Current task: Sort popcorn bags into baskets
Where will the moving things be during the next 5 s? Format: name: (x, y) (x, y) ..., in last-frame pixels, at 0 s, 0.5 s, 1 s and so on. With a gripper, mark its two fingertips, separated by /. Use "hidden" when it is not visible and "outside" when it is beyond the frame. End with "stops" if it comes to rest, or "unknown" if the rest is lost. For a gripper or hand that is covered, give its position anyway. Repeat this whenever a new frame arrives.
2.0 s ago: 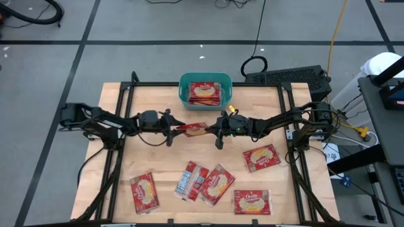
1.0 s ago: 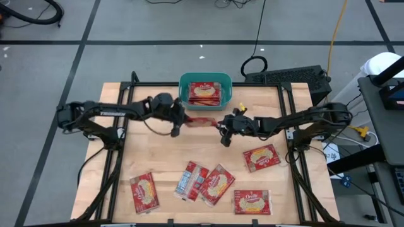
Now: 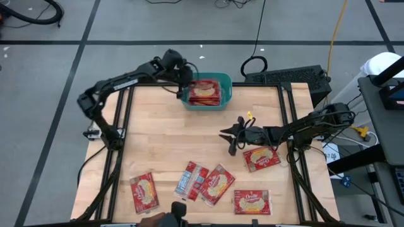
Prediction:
robot's left gripper: (194, 82)/(194, 83) (195, 86)/(195, 87) (196, 80)/(196, 81) (195, 85)/(195, 85) (194, 74)/(196, 80) (201, 81)/(202, 88) (204, 91)/(204, 93) (206, 88)/(207, 91) (207, 92)/(208, 95) (203, 124)/(203, 127) (195, 147)/(194, 150)
robot's right gripper: (219, 135)/(220, 132) (219, 133)/(220, 131) (219, 133)/(220, 131) (219, 133)/(220, 131) (219, 133)/(220, 131) (219, 133)/(220, 131) (219, 133)/(220, 131) (219, 133)/(220, 131) (219, 133)/(220, 131) (223, 144)/(223, 141) (233, 162)/(234, 160)

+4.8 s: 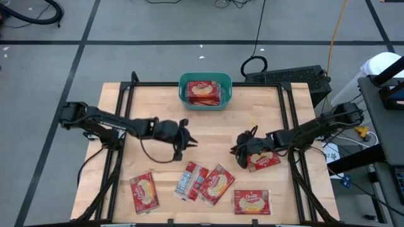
red popcorn bag: (262, 158) (262, 158) (262, 158) (261, 155) (250, 144) (246, 144) (246, 145) (246, 144) (243, 142) (238, 137) (236, 135)
robot's left gripper: (198, 142)/(197, 145) (195, 149)/(194, 152) (196, 146)/(196, 149) (196, 142)/(196, 145) (198, 138)/(198, 142) (200, 136)/(200, 139) (203, 138)/(203, 141) (203, 138)/(203, 141) (203, 138)/(203, 141) (205, 135)/(206, 138) (206, 135)/(206, 138)
robot's right gripper: (230, 152)/(231, 150) (247, 172)/(248, 169) (253, 174)/(253, 167) (249, 162)/(248, 159) (237, 149)/(237, 149) (229, 136)/(229, 136) (232, 131)/(233, 126) (232, 132)/(234, 126) (233, 132)/(233, 131) (228, 117)/(228, 117) (238, 129)/(238, 128)

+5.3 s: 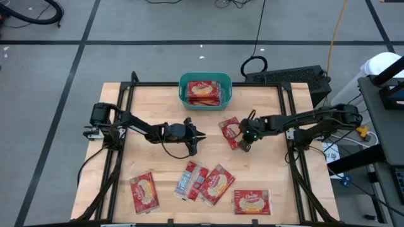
red popcorn bag: (234, 134) (233, 136) (233, 137) (233, 137) (233, 139) (233, 144) (233, 141) (234, 141) (233, 141) (230, 142) (215, 136)
robot's left gripper: (206, 135)/(206, 138) (206, 135)/(206, 138) (207, 139)/(208, 141) (219, 143)/(219, 146) (220, 146)/(220, 149) (214, 134)/(214, 136) (216, 140)/(217, 142) (221, 139)/(222, 145) (224, 135)/(226, 143) (226, 139)/(226, 140) (207, 127)/(207, 128)
robot's right gripper: (242, 138)/(243, 137) (223, 145)/(223, 144) (230, 122)/(231, 121) (229, 118)/(231, 115) (229, 127)/(230, 123) (229, 128)/(229, 128) (230, 124)/(230, 124) (233, 124)/(233, 124) (231, 125)/(231, 125) (229, 129)/(229, 129) (228, 121)/(229, 118)

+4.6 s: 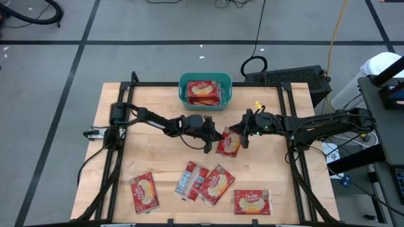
red popcorn bag: (230, 143) (211, 135) (200, 130) (199, 131) (198, 131) (198, 131) (198, 130) (197, 119) (197, 105) (200, 83) (202, 80)
robot's left gripper: (224, 138)/(224, 139) (204, 125)/(204, 126) (195, 125)/(195, 126) (194, 127)/(194, 127) (191, 124)/(191, 128) (182, 124)/(183, 133) (187, 129)/(187, 132) (187, 127)/(187, 128) (185, 109)/(185, 109) (187, 83)/(187, 84) (191, 82)/(191, 83)
robot's right gripper: (229, 128)/(229, 128) (225, 120)/(226, 116) (201, 129)/(203, 122) (201, 129)/(201, 126) (204, 129)/(204, 129) (208, 131)/(208, 131) (207, 131)/(207, 131) (214, 126)/(214, 124) (223, 125)/(225, 121) (225, 133)/(226, 129) (224, 133)/(225, 128)

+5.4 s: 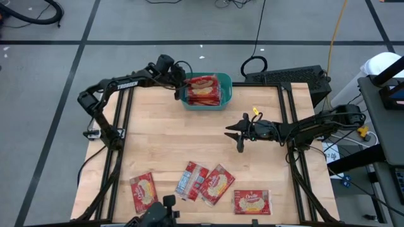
red popcorn bag with blue label: (191, 182) (191, 182) (191, 182) (191, 182) (191, 182) (191, 182) (191, 182) (191, 182) (192, 177) (194, 167) (197, 157)
robot's left gripper: (190, 85)/(190, 86) (190, 85)/(191, 87) (188, 80)/(189, 85) (190, 73)/(192, 79) (184, 82)/(185, 86) (179, 117)/(179, 121) (175, 154)/(174, 159) (175, 178)/(169, 190) (184, 191)/(178, 200) (184, 184)/(181, 190) (189, 169)/(189, 169)
robot's right gripper: (224, 133)/(225, 128) (224, 133)/(225, 128) (224, 133)/(225, 128) (224, 133)/(225, 128) (224, 132)/(225, 128) (225, 129)/(227, 125) (224, 131)/(226, 128) (216, 144)/(218, 140) (216, 154)/(218, 149) (217, 154)/(218, 149) (216, 151)/(217, 146)

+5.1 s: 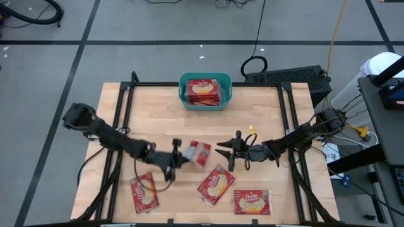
red popcorn bag with blue label: (197, 154) (199, 139) (199, 136) (199, 134) (199, 133) (199, 132) (201, 128) (203, 123) (204, 117) (207, 103) (209, 88)
robot's left gripper: (191, 161)/(191, 161) (190, 139)/(190, 139) (192, 136)/(192, 136) (189, 131)/(189, 131) (180, 123)/(180, 123) (179, 131)/(179, 131) (180, 132)/(180, 132) (181, 130)/(180, 131) (181, 119)/(181, 126) (181, 122)/(182, 129) (189, 134)/(189, 141)
robot's right gripper: (215, 149)/(217, 144) (207, 144)/(209, 139) (208, 141)/(210, 136) (210, 141)/(212, 136) (209, 138)/(212, 133) (207, 133)/(209, 128) (209, 134)/(210, 128) (209, 134)/(209, 133) (214, 126)/(214, 125) (220, 106)/(220, 106) (218, 88)/(218, 88)

